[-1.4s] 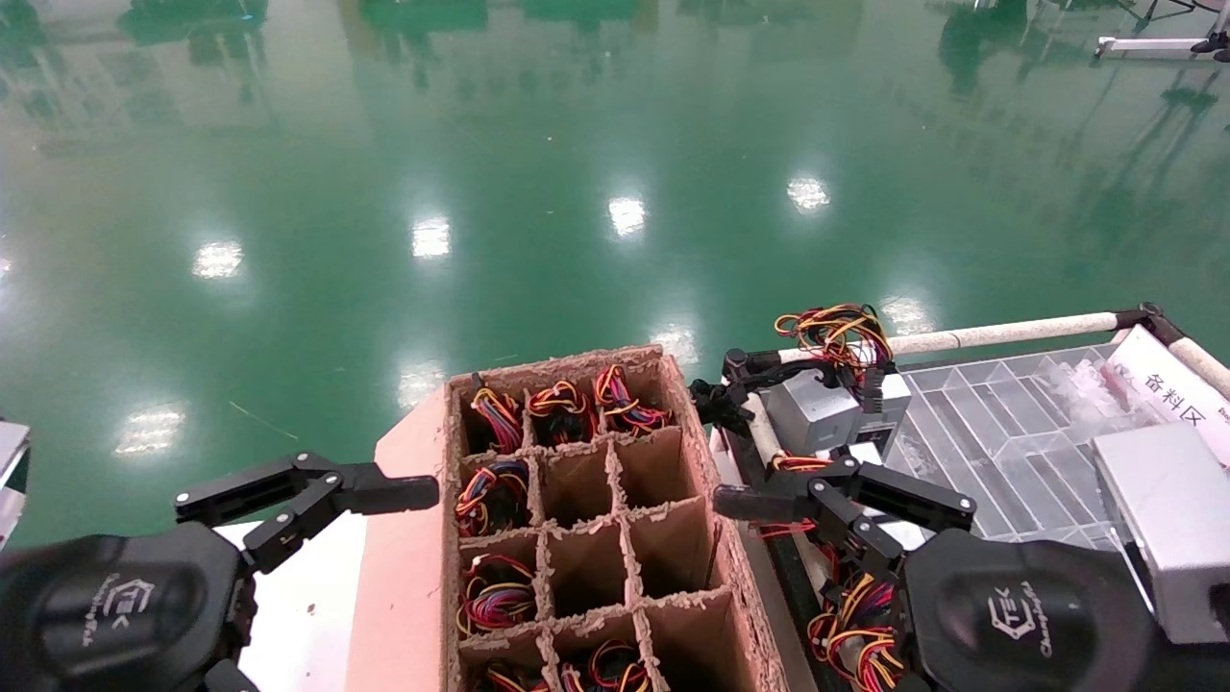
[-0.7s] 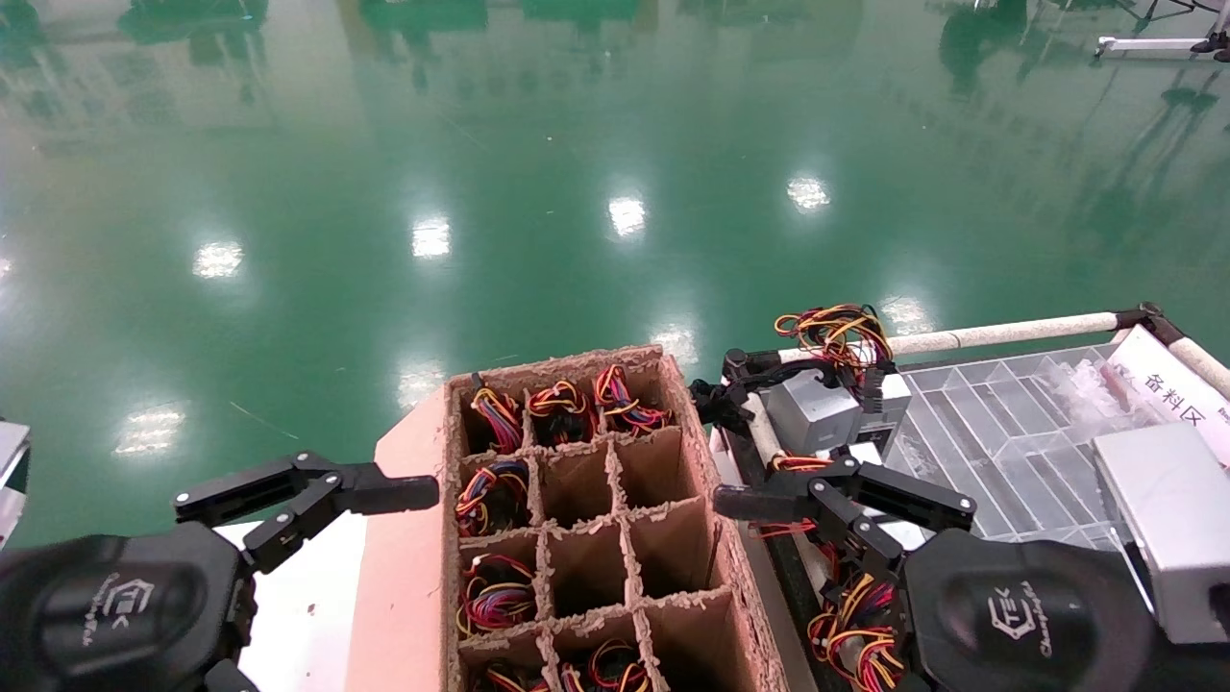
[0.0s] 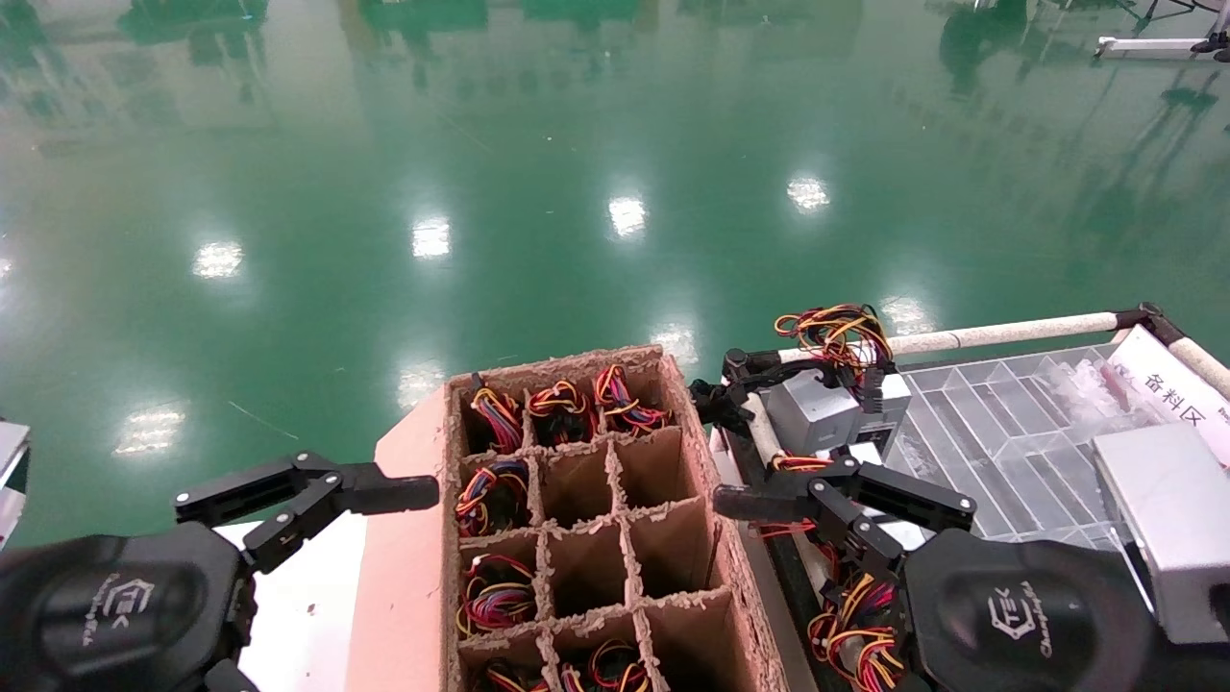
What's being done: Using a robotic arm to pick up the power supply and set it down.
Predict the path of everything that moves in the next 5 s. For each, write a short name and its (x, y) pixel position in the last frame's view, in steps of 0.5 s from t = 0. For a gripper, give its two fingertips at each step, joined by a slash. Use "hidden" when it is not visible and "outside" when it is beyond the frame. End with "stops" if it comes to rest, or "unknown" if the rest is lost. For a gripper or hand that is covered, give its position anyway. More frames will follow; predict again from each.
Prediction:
robot's left gripper: outside/(434, 490) outside/(434, 490) outside/(434, 490) outside/(438, 494) (454, 662)/(454, 514) (469, 611)/(468, 551) (472, 586)/(472, 572) (472, 585)/(472, 574) (472, 587)/(471, 572) (469, 615)/(468, 547) (450, 670)/(451, 509)
robot's right gripper: outside/(726, 547) outside/(726, 547) outside/(726, 547) outside/(726, 547) outside/(726, 548) outside/(724, 533) (668, 547)/(682, 432) (643, 473)/(661, 391) (638, 441)/(660, 372) (619, 437)/(639, 380) (619, 426)/(631, 395)

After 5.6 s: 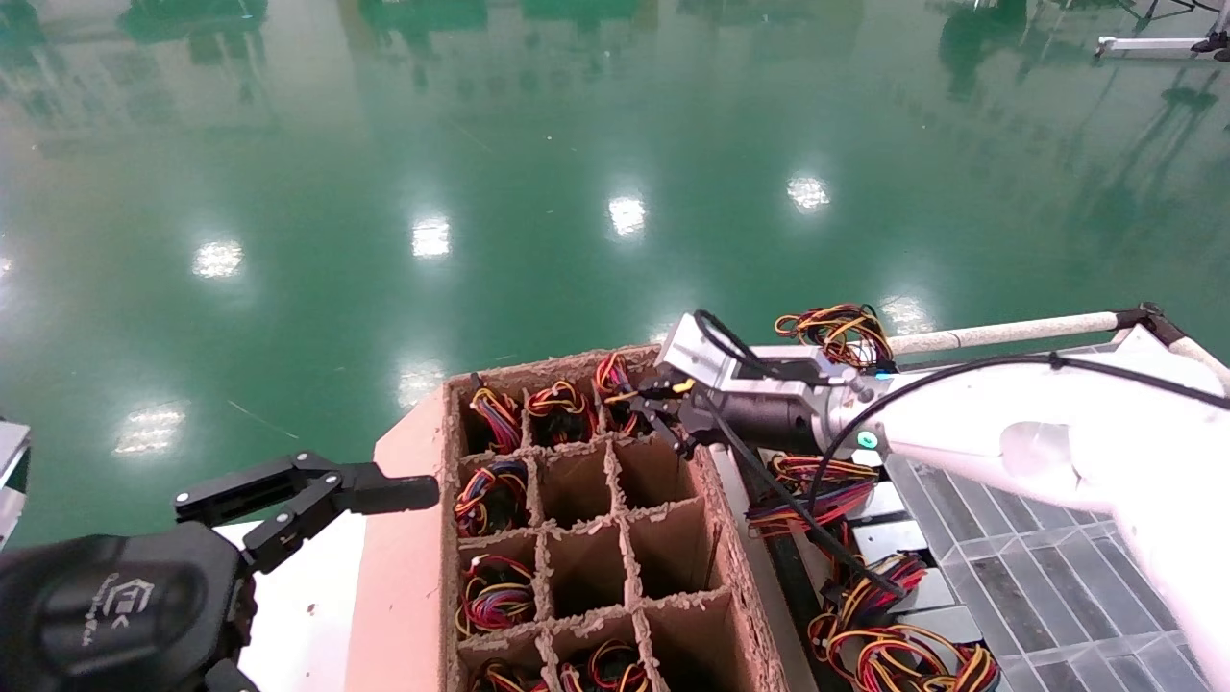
gray power supply with colored cables: (627, 409) (623, 386) (656, 335) (744, 273) (913, 275) (974, 371) (955, 388) (936, 404) (917, 421) (951, 438) (955, 442)
robot's right gripper: (621, 401)/(623, 394) (616, 340)/(618, 335) (629, 251)/(631, 245) (769, 149)/(771, 142) (954, 157)/(957, 149) (1012, 246)/(1015, 239) (972, 305)/(974, 299) (946, 326)/(948, 321) (952, 343)/(955, 338) (1002, 361)/(1006, 357) (1013, 368)/(1017, 364)

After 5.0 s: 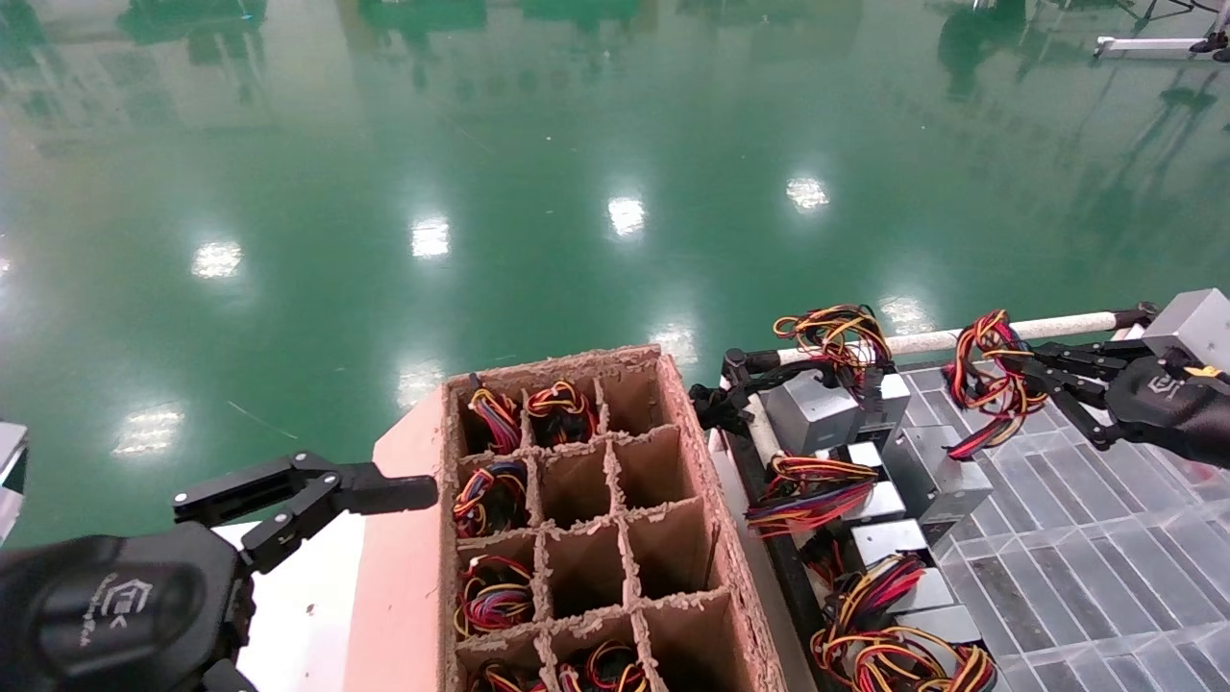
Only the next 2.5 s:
gray power supply with colored cables: (955, 442) (947, 456) (934, 472) (923, 486) stops
robot's right gripper: (1013, 368)/(1017, 364) (1007, 374)/(1021, 359) (1003, 369)/(1041, 330) (1010, 315)/(1073, 267) (958, 322)/(1015, 260) (880, 372)/(922, 294)

